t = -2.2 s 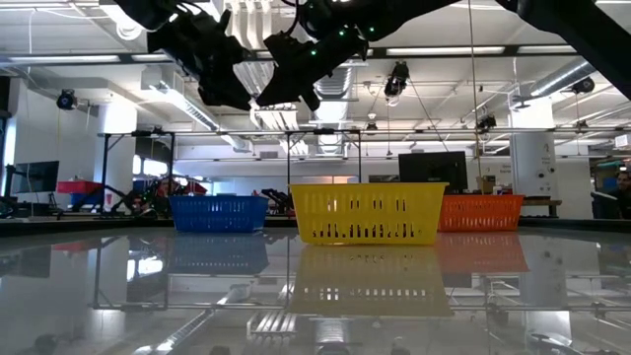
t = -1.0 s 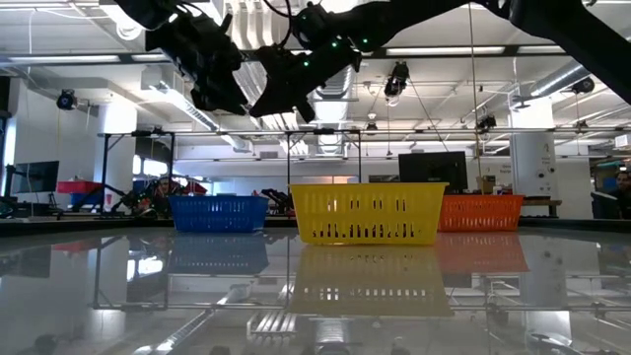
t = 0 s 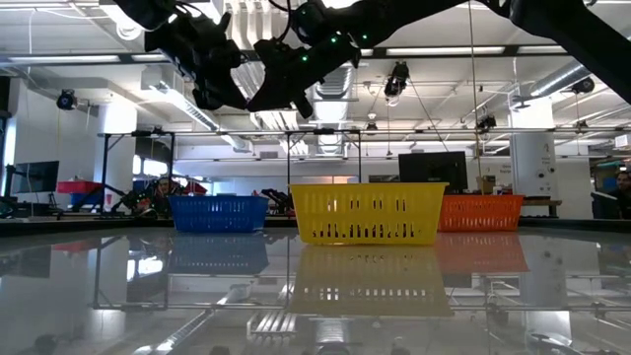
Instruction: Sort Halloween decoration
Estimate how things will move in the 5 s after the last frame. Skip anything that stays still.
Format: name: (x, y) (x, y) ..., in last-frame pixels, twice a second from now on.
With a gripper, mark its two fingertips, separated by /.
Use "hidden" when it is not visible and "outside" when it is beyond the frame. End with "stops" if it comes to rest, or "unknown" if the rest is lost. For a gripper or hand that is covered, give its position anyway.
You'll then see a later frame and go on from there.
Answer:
small dark trinket: (246, 107) (246, 107) (246, 107) (228, 134) (217, 160) hidden hidden hidden hidden hidden hidden
robot's left gripper: (245, 106)/(245, 103) (245, 104)/(245, 104) (242, 106)/(242, 106) (221, 122)/(221, 122) (213, 165)/(213, 165) (209, 201)/(209, 201) (206, 202)/(206, 199) (186, 152)/(185, 146) (136, 94)/(131, 84) (61, 96)/(48, 82) (27, 142)/(4, 132)
robot's right gripper: (249, 107)/(249, 107) (247, 105)/(247, 105) (247, 106)/(250, 109) (286, 99)/(290, 105) (301, 100)/(304, 106) (304, 101)/(308, 107) (305, 102)/(309, 108) (369, 99)/(371, 105) (386, 64)/(390, 73) (401, 22)/(406, 33) outside/(417, 4)

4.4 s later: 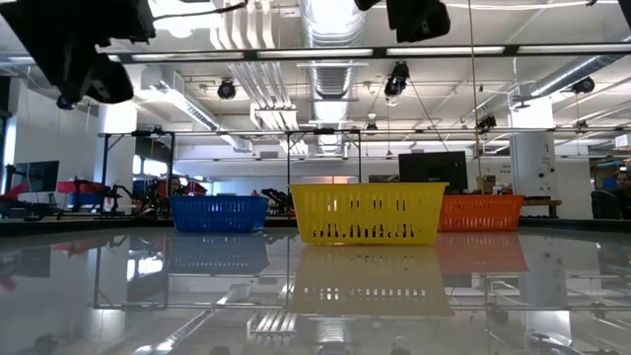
robot's left gripper: (73, 96)/(62, 84) (26, 128)/(4, 116) (66, 133)/(42, 121) (11, 183)/outside (6, 166)/outside outside outside outside outside outside outside
robot's right gripper: (396, 32)/(401, 42) outside/(418, 9) outside/(411, 3) outside outside outside outside outside outside stops

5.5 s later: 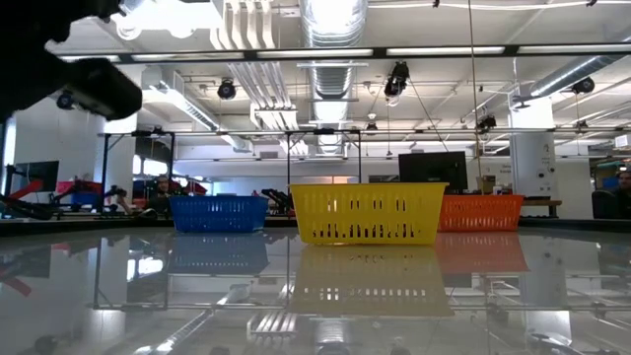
white toy bone: hidden hidden (213, 65) (246, 59) (261, 40) (265, 36) (265, 35) (190, 192) (174, 230) stops
robot's left gripper: outside (127, 63)/(127, 63) (206, 71)/(206, 71) (240, 64)/(240, 64) (256, 42)/(256, 42) (257, 39)/(257, 39) (258, 39)/(258, 39) (259, 36)/(259, 36) (241, 41)/(241, 41) (225, 23)/(225, 23) (224, 25)/(224, 25)
robot's right gripper: outside outside (347, 12)/(352, 21) (291, 8)/(294, 18) (288, 21)/(290, 31) (275, 24)/(276, 34) (274, 27)/(276, 36) (273, 35)/(275, 45) (275, 43)/(276, 51) (262, 57)/(265, 70) (238, 77)/(242, 93)

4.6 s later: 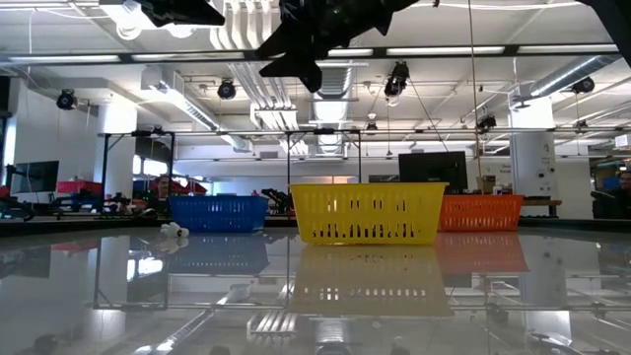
robot's left gripper: (224, 22)/(224, 22) (223, 25)/(223, 25) (220, 25)/(220, 25) (217, 27)/(217, 27) (218, 28)/(218, 28) (218, 33)/(218, 33) (221, 43)/(221, 43) stops
robot's right gripper: (258, 56)/(261, 71) (233, 94)/(237, 108) (194, 136)/(200, 148) (175, 184)/(183, 195) (179, 198)/(188, 208) (173, 189)/(182, 200) (164, 169)/(172, 181) (166, 187)/(174, 197) (174, 205)/(185, 210) (170, 199)/(183, 204) (172, 217)/(185, 221)

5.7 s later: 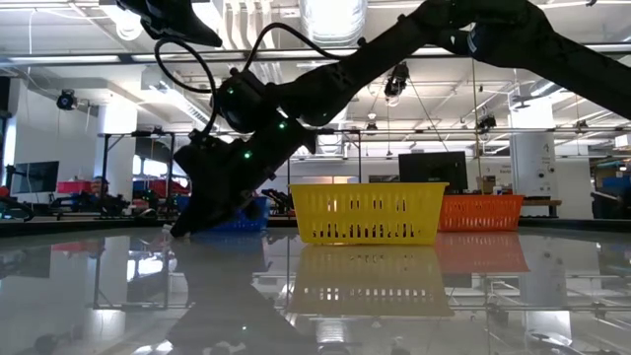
white toy bone: (176, 231) (204, 198) (265, 173) (329, 155) (394, 136) (430, 150) (451, 177) hidden hidden hidden hidden
robot's left gripper: (221, 44)/(221, 44) (220, 45)/(220, 45) (207, 40)/(207, 40) (188, 30)/(188, 30) (170, 31)/(170, 31) (161, 26)/(161, 26) (158, 29)/(158, 29) (151, 31)/(151, 31) (129, 21)/(129, 21) outside (118, 5)/(118, 5)
robot's right gripper: (176, 236)/(181, 237) (185, 206)/(186, 206) (263, 170)/(263, 170) (322, 153)/(322, 153) (393, 135)/(394, 135) (430, 145)/(431, 145) (452, 177)/(456, 176) (444, 170)/(459, 169) (409, 95)/(417, 101) (439, 71)/(444, 80) (469, 118)/(472, 129)

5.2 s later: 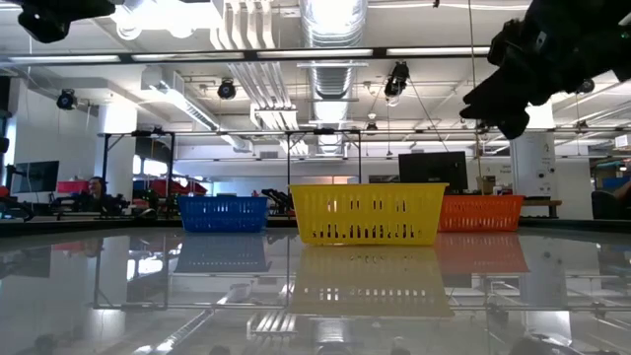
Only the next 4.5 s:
robot's left gripper: (118, 8)/(118, 8) (118, 11)/(118, 11) (118, 11)/(118, 11) (118, 11)/(118, 11) (118, 13)/(118, 13) (118, 13)/(118, 13) (129, 18)/(129, 18) (164, 58)/(164, 58) (172, 104)/(172, 104) (168, 90)/(168, 90)
robot's right gripper: (463, 101)/(460, 113) (498, 91)/(487, 104) (513, 69)/(499, 80) (488, 121)/(482, 127) (483, 137)/(481, 143) (484, 152)/(482, 158) stops

